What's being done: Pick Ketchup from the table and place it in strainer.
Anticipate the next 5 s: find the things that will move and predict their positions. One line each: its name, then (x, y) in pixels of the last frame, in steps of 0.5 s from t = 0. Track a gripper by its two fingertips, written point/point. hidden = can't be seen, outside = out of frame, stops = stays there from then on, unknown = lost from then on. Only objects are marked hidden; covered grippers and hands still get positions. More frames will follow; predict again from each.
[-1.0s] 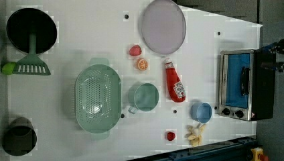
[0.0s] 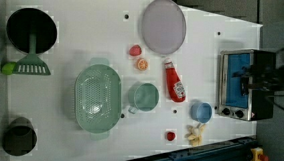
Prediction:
red ketchup bottle: (175, 82) (175, 82) (175, 82) (175, 82) (174, 83) (186, 82) (217, 73) (204, 73) (161, 82) (117, 92) (98, 98)
black robot gripper: (233, 75)/(246, 86) (211, 82)/(229, 86) (193, 83)/(212, 84) (173, 87)/(190, 86) (170, 88)/(181, 86) (182, 88)/(193, 85) (213, 79)/(225, 76) (199, 80)/(213, 78) (156, 89)/(170, 87) (111, 99)/(125, 97) (95, 102)/(114, 101)

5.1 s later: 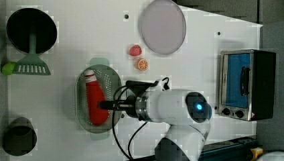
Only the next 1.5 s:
black robot gripper: (94, 102)/(114, 101) (152, 89)/(170, 95) (211, 75)/(225, 90) (263, 64)/(274, 85)

